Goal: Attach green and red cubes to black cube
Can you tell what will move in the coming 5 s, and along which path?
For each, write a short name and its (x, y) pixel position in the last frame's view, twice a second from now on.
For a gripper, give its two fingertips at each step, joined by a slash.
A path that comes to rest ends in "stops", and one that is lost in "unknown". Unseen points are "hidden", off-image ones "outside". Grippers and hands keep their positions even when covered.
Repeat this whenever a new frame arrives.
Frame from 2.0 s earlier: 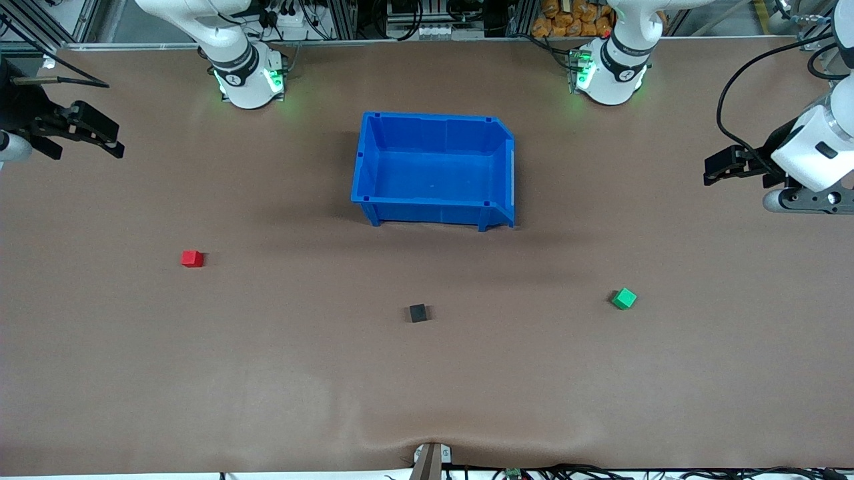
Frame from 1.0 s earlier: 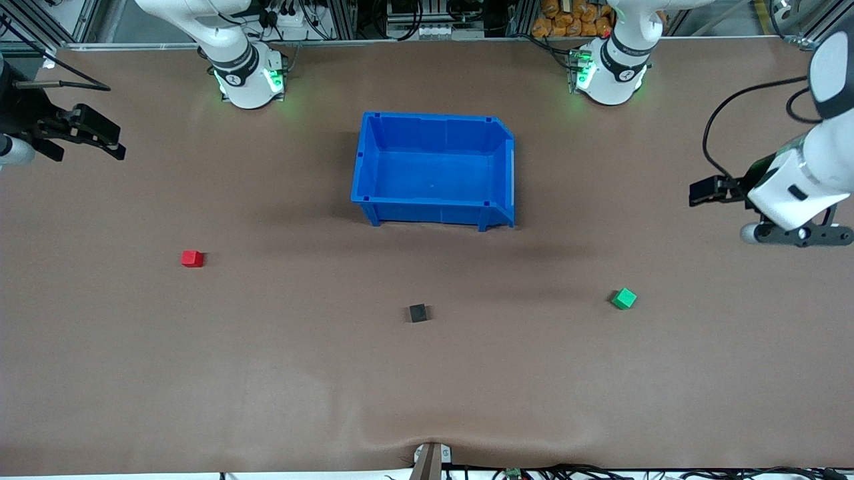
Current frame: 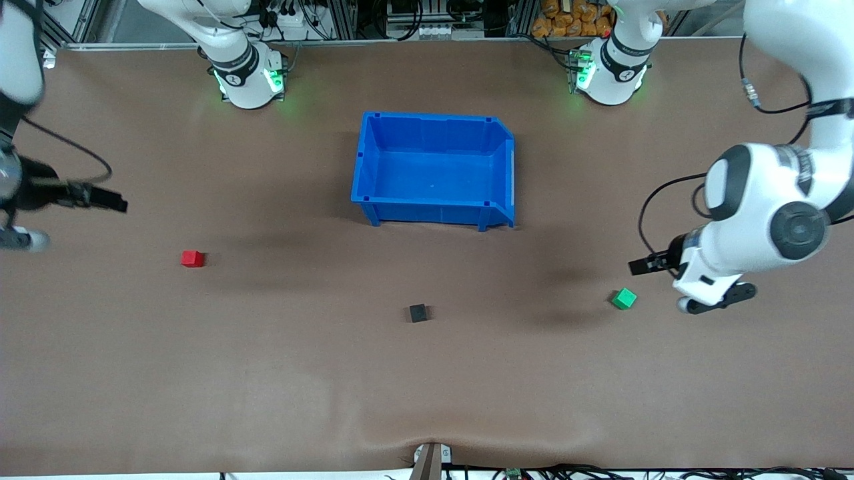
red cube: (192, 259) (192, 259) (192, 259) (195, 261) (212, 273) (263, 293) (337, 305) (375, 310) (393, 313) (402, 310) (403, 309)
green cube: (623, 299) (623, 299) (623, 299) (623, 299) (623, 299) (623, 299) (617, 301) (595, 311) (561, 309) (551, 308) (534, 304)
robot's left gripper: (636, 269)/(675, 257) (621, 291)/(649, 268) (625, 304)/(648, 277) (625, 315)/(646, 288) (622, 316)/(642, 289) (622, 314)/(637, 289) (619, 309)/(624, 295) (602, 321)/(602, 305) (565, 316)/(562, 300) (557, 314)/(553, 298) (541, 310)/(536, 295)
robot's right gripper: (77, 203)/(124, 207) (136, 257)/(172, 263) (163, 260)/(195, 264) (179, 258)/(200, 260) (191, 263)/(204, 267) (261, 287)/(266, 301) (343, 302)/(344, 318) (376, 301)/(376, 317) (396, 306)/(395, 321) (405, 301)/(404, 318) (378, 303)/(377, 339)

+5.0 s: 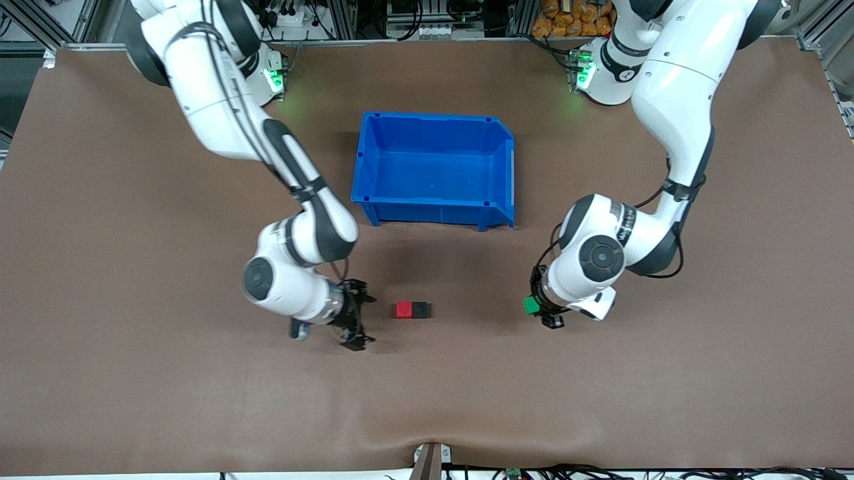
green cube: (532, 304) (476, 296) (448, 301) (443, 304) (438, 306) stops
robot's left gripper: (537, 310)/(533, 294) (481, 301)/(478, 286) (455, 308)/(451, 293) (446, 308)/(443, 294) (444, 313)/(441, 299) (441, 313)/(439, 299) (439, 315)/(436, 302) (441, 325)/(435, 294) (467, 328)/(465, 292) (584, 347)/(588, 304) (658, 318)/(677, 281)
robot's right gripper: (371, 302)/(371, 339) (259, 278)/(276, 312) (152, 277)/(183, 302) (44, 225)/(89, 237) (21, 165)/(76, 166) (63, 152)/(120, 150) (51, 148)/(113, 146) (56, 158)/(115, 154) stops

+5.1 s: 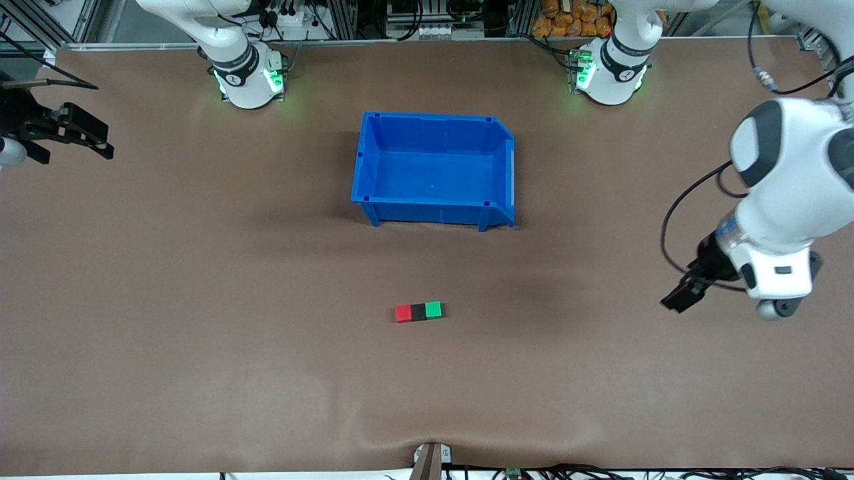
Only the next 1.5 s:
robot's left gripper: (672, 304)/(696, 271) (684, 236)/(732, 229) (694, 189)/(748, 188) (701, 177)/(756, 181)

